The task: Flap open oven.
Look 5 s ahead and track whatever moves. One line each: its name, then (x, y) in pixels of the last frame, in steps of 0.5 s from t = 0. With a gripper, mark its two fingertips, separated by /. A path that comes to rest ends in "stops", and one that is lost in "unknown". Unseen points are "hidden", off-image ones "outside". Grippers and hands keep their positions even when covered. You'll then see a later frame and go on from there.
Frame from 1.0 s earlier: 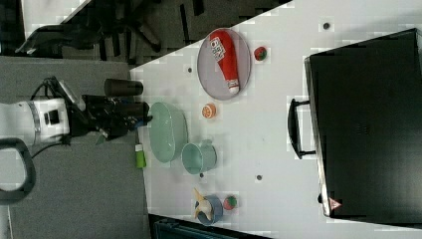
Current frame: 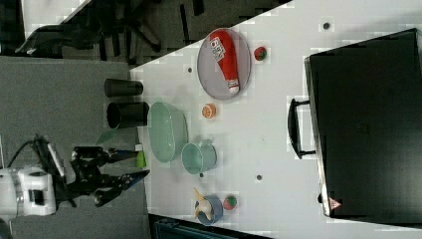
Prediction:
blue oven door with black handle: (311, 127) (311, 127) (311, 127) (311, 127) (311, 127) (311, 127) (309, 127) (307, 127) (304, 127) (300, 126) (297, 125)
robot gripper: (138, 154)/(150, 172) (162, 156)/(166, 161) (201, 148)/(206, 152) (240, 140)/(246, 143) (275, 136)/(280, 137) (301, 134)/(306, 133) (302, 132)/(306, 131) (302, 130)/(305, 130) (299, 130)/(302, 129) (289, 131)/(291, 130) (280, 130)/(282, 129)

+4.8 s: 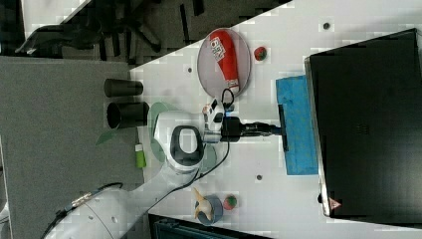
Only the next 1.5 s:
robot gripper: (283, 131)/(285, 131) (275, 127)/(277, 126) (266, 122)/(268, 121) (262, 119)/(264, 119)

